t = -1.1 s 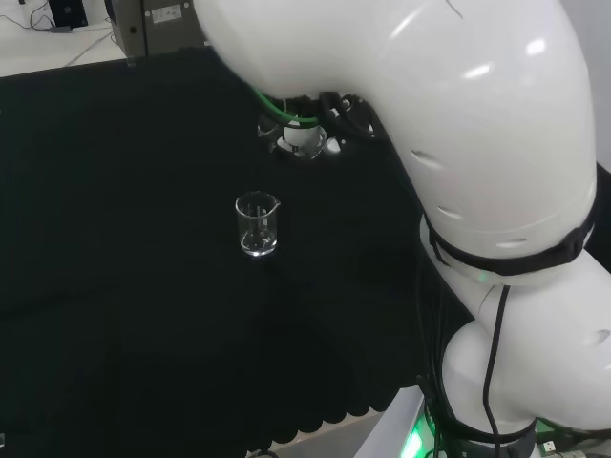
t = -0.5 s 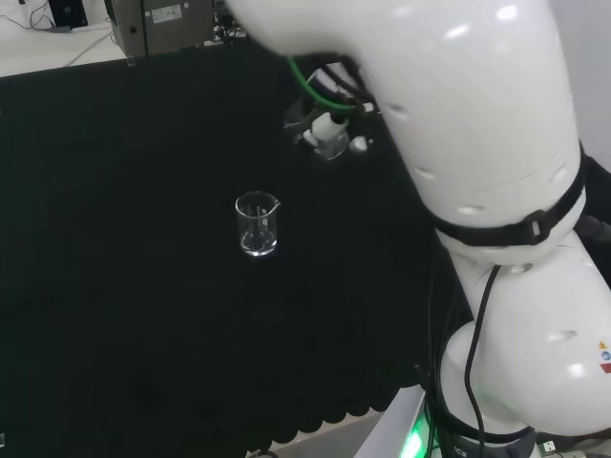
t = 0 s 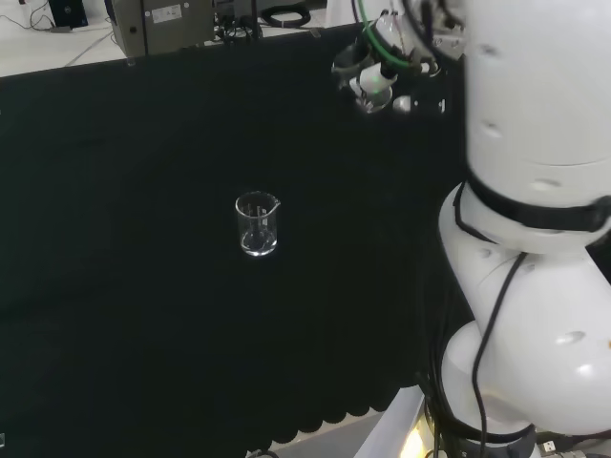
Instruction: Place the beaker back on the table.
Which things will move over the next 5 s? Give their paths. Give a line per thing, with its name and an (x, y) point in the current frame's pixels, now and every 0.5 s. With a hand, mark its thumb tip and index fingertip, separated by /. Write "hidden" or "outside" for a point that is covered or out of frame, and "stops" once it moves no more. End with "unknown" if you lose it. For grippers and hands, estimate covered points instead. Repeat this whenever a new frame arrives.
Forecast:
clear glass beaker: (363, 81) (340, 103) (316, 125) (293, 147) (293, 151) (295, 155) (295, 160) stops
white and black robot hand: (345, 87)/(356, 46) (323, 111)/(333, 71) (302, 135)/(309, 95) (281, 158)/(285, 120) (279, 163)/(285, 125) (282, 166)/(288, 128) (282, 171)/(288, 133) (282, 173)/(287, 135) (283, 171)/(285, 131) (287, 162)/(285, 118) (290, 154)/(284, 106)

